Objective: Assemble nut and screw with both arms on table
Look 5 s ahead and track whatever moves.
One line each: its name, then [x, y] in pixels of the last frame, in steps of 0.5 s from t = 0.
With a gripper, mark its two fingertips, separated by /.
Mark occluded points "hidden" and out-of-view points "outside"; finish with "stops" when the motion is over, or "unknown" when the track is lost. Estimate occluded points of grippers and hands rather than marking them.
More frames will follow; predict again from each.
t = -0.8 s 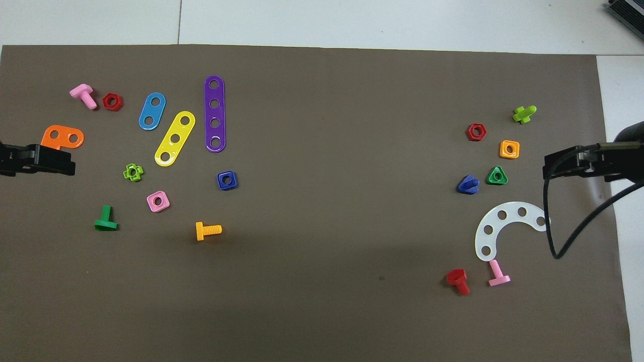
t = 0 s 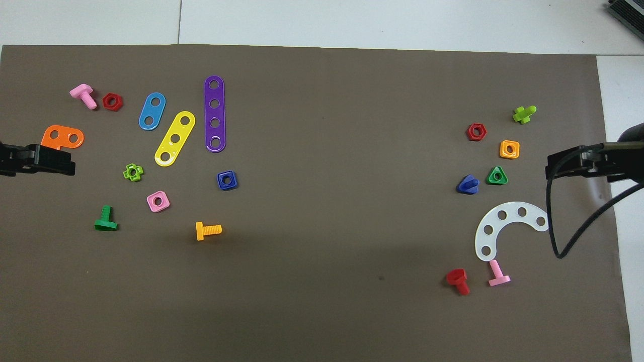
blue triangular-head screw: [468, 185] [468, 185] [468, 185] [468, 185] [468, 185] [468, 185] [450, 181] [389, 183] hidden hidden hidden
robot's left gripper: [67, 168]/[10, 169] [67, 168]/[10, 169] [67, 168]/[10, 169] [67, 168]/[10, 169] [67, 168]/[10, 169] [67, 168]/[10, 169] [67, 168]/[10, 169] [73, 167]/[17, 167] [118, 164]/[65, 160] [186, 144]/[144, 147] [223, 147]/[188, 154]
robot's right gripper: [609, 174]/[551, 172] [585, 170]/[532, 168] [544, 178]/[500, 178] [510, 177]/[473, 178] [494, 179]/[464, 180] [483, 178]/[469, 179] [467, 172]/[459, 172] [388, 182]/[380, 180] [353, 185]/[346, 183] [333, 197]/[326, 196] [352, 195]/[322, 188]

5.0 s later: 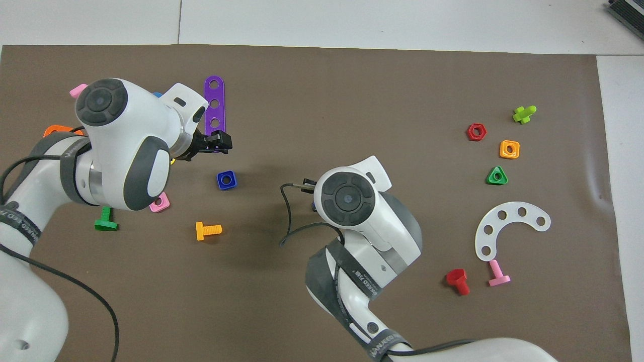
blue square nut: [227, 180] [227, 180] [227, 180] [227, 180] [229, 169] [277, 177] [312, 190] [323, 201] [321, 206] stops
robot's left gripper: [222, 147]/[187, 154] [236, 160]/[206, 167] [238, 171]/[211, 175] [233, 172]/[216, 175] [234, 163]/[216, 166] [286, 167]/[268, 169] [320, 181]/[301, 183] [328, 189]/[310, 192] [328, 200]/[311, 202] [329, 189]/[306, 193] [294, 147]/[255, 155]
robot's right gripper: [350, 196]/[321, 188] [439, 176]/[397, 168] [538, 173]/[489, 167] [578, 168]/[524, 163] [589, 170]/[535, 166] [601, 174]/[546, 171] stops

